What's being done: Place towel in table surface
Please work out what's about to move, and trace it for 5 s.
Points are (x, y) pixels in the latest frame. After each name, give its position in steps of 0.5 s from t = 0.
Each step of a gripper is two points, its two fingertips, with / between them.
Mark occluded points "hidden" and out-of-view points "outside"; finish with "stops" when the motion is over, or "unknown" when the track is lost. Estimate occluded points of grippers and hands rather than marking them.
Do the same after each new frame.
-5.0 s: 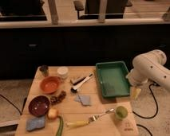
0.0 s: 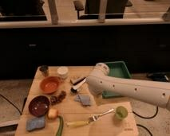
robot's right gripper: (98, 105)/(89, 89) (96, 105)/(86, 89) (93, 105)/(84, 90) (91, 105)/(83, 90) (90, 106)/(82, 91) (90, 106)/(82, 91) (90, 106)/(82, 92) (91, 107)/(83, 92) (91, 107)/(84, 93) stops

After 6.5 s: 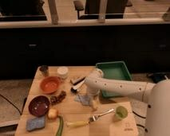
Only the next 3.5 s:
small gray towel: (83, 100) (83, 101) (82, 101) (82, 100) (83, 100) (83, 99) (82, 96) (82, 93)
robot's right gripper: (95, 109)/(87, 95) (93, 109)/(85, 95) (89, 107)/(83, 98) (86, 103)/(85, 101) (86, 102)/(85, 101) (86, 101)/(86, 100) (86, 96)/(86, 96) (86, 94)/(85, 93)

